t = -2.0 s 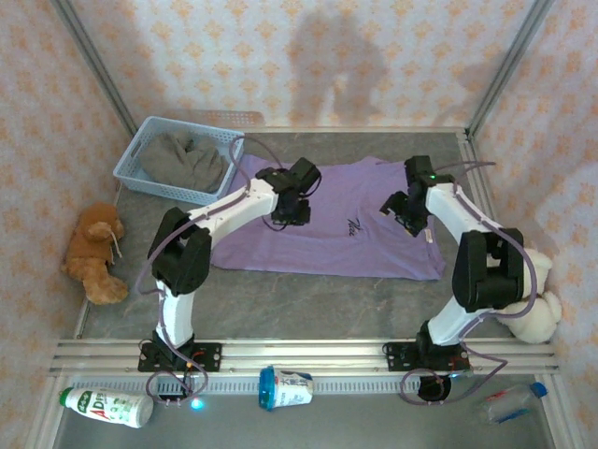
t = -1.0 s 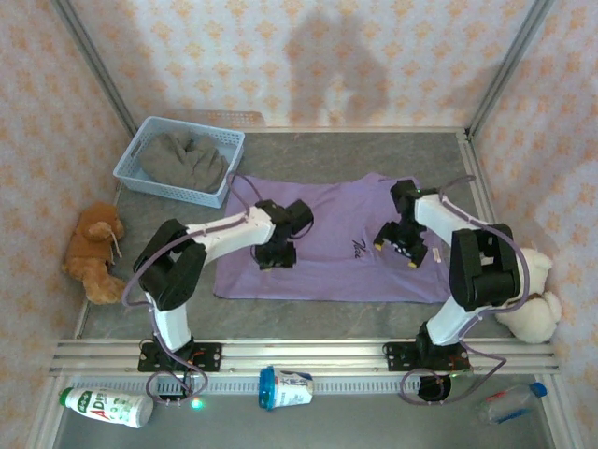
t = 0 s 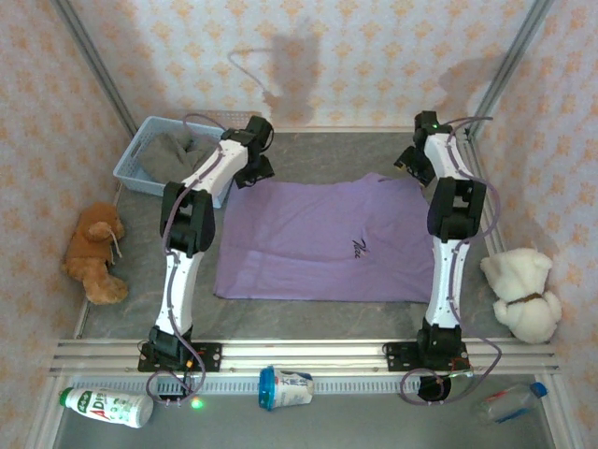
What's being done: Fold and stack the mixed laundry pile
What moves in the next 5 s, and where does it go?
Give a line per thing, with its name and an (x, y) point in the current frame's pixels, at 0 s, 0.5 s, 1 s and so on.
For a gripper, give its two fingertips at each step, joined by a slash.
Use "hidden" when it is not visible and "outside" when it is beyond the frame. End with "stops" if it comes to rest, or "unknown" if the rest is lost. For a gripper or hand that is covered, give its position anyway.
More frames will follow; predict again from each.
purple T-shirt: (331, 240) (331, 240) (331, 239) (331, 242) (332, 253) (332, 255) stops
robot's left gripper: (245, 183)/(262, 177) (243, 186)/(259, 178) (248, 182)/(248, 182) (241, 180)/(241, 180) (228, 211)/(240, 209) (242, 193)/(260, 188) (253, 219)/(270, 214) stops
robot's right gripper: (402, 170)/(419, 181) (409, 178)/(412, 180) (412, 179)/(412, 179) (421, 169)/(421, 169) (422, 213)/(429, 218) (396, 196)/(409, 204) (366, 205)/(378, 211) (377, 210)/(378, 210) (384, 272)/(394, 278) (388, 233)/(405, 244) (386, 242)/(394, 247)

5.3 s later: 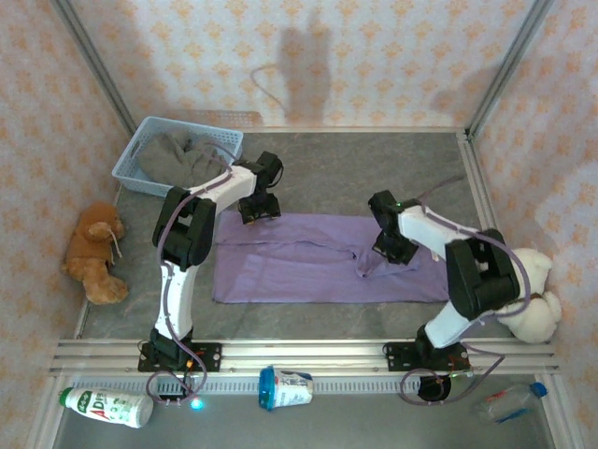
purple T-shirt: (329, 259) (329, 259) (329, 259) (329, 259) (329, 259) (329, 259) (328, 258) (328, 257) (328, 246) (329, 228) (330, 213)
robot's left gripper: (253, 220)/(270, 217) (252, 219)/(269, 215) (254, 219)/(271, 215) (253, 219)/(270, 215) (252, 217)/(270, 214) (243, 222)/(261, 218) (243, 222)/(261, 218) (244, 222)/(264, 218) (270, 225)/(289, 222) (276, 190)/(297, 184) (313, 209)/(335, 204)
robot's right gripper: (395, 258)/(395, 258) (404, 272)/(417, 281) (388, 254)/(403, 262) (410, 284)/(425, 293) (421, 223)/(433, 234) (418, 210)/(429, 220) (436, 220)/(436, 220) (427, 217)/(437, 226) (391, 229)/(402, 239) (388, 187)/(401, 200) (399, 209)/(416, 222)

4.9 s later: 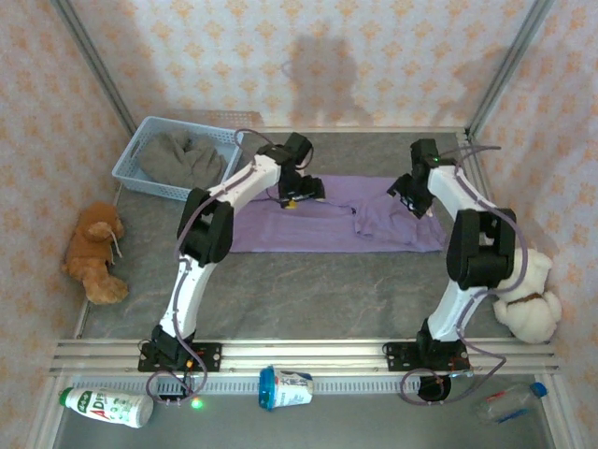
purple T-shirt: (330, 213) (330, 213) (330, 213) (329, 215) (329, 219) (328, 224) (329, 228) (330, 226) (333, 224) (337, 222) (341, 221)
robot's left gripper: (297, 204)/(319, 199) (350, 229)/(367, 226) (350, 229)/(360, 228) (361, 229)/(361, 229) (352, 239)/(352, 239) (353, 239)/(353, 239) (332, 244)/(349, 242) (296, 207)/(311, 204) (297, 229)/(302, 228) (305, 225)/(318, 222) (281, 226)/(281, 226)
robot's right gripper: (395, 197)/(411, 211) (410, 240)/(421, 248) (406, 236)/(414, 242) (412, 235)/(412, 235) (417, 242)/(417, 242) (414, 257)/(414, 258) (414, 248)/(425, 258) (394, 236)/(401, 244) (394, 195)/(401, 202) (391, 175)/(400, 182) (375, 209)/(388, 219)

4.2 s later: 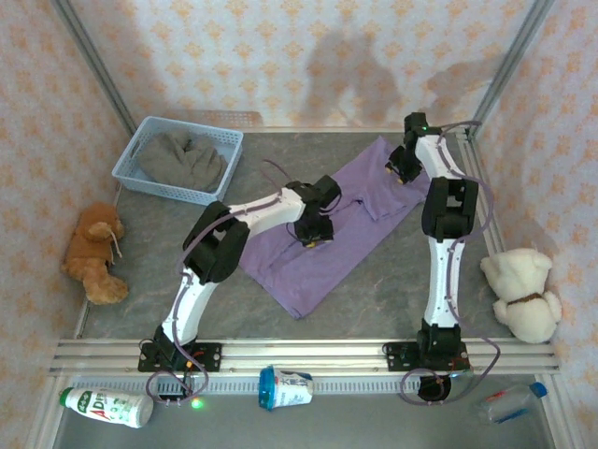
purple T-shirt: (335, 224) (339, 222) (343, 220) (348, 218) stops
robot's left gripper: (314, 242)/(325, 240) (286, 211)/(286, 211) (284, 231)/(284, 231) (315, 252)/(316, 252) (307, 177)/(311, 175) (308, 180)/(311, 178) (306, 181)/(309, 179) stops
robot's right gripper: (392, 172)/(399, 179) (379, 192)/(392, 201) (371, 196)/(383, 207) (352, 162)/(364, 173) (355, 188)/(371, 197) (336, 219)/(346, 223) (335, 221)/(336, 221) (335, 226)/(342, 229) (334, 227)/(335, 227) (350, 216)/(350, 217) (355, 236)/(365, 239)

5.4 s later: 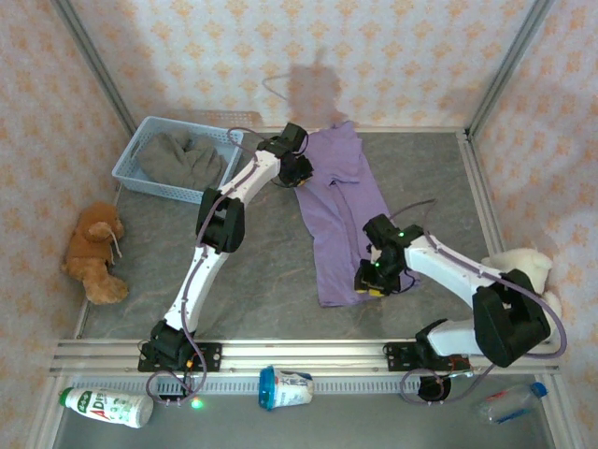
purple T-shirt: (349, 215) (348, 215) (346, 216) (343, 216) (338, 218) (327, 213) (324, 211) (324, 211) (324, 211) (324, 208) (323, 199)
robot's left gripper: (301, 180)/(305, 178) (299, 182)/(303, 179) (299, 182)/(303, 179) (296, 180)/(300, 178) (295, 177)/(299, 175) (292, 169)/(308, 155) (271, 162)/(297, 146) (258, 252)/(288, 240) (268, 283)/(288, 275) (274, 292)/(284, 289) (299, 277)/(299, 277)
robot's right gripper: (360, 290)/(370, 292) (357, 294)/(359, 294) (373, 287)/(374, 287) (352, 273)/(365, 274) (320, 289)/(328, 288) (304, 283)/(317, 281) (336, 255)/(361, 259) (359, 272)/(381, 280) (361, 283)/(374, 289) (363, 282)/(363, 282) (364, 278)/(364, 279)

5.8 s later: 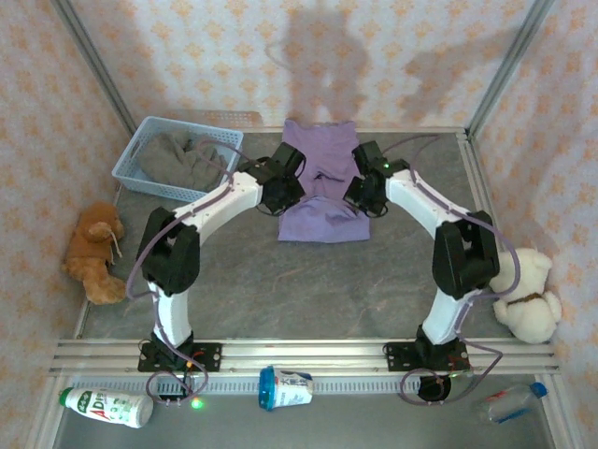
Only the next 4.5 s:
purple T-shirt: (322, 183) (322, 181) (322, 178) (323, 183) (323, 211) stops
robot's left gripper: (291, 200)/(291, 200) (286, 182)/(287, 181) (279, 191)/(287, 186) (296, 217)/(300, 215) (292, 256)/(297, 254) (290, 256)/(290, 256) (289, 256)/(289, 256) (270, 238)/(293, 231) (263, 271)/(279, 264) (267, 275)/(281, 269)
robot's right gripper: (357, 205)/(357, 205) (351, 174)/(359, 181) (356, 188)/(363, 191) (344, 210)/(347, 213) (347, 251)/(353, 254) (344, 242)/(345, 242) (368, 208)/(368, 208) (365, 224)/(381, 235) (363, 269)/(377, 280) (357, 272)/(365, 279)

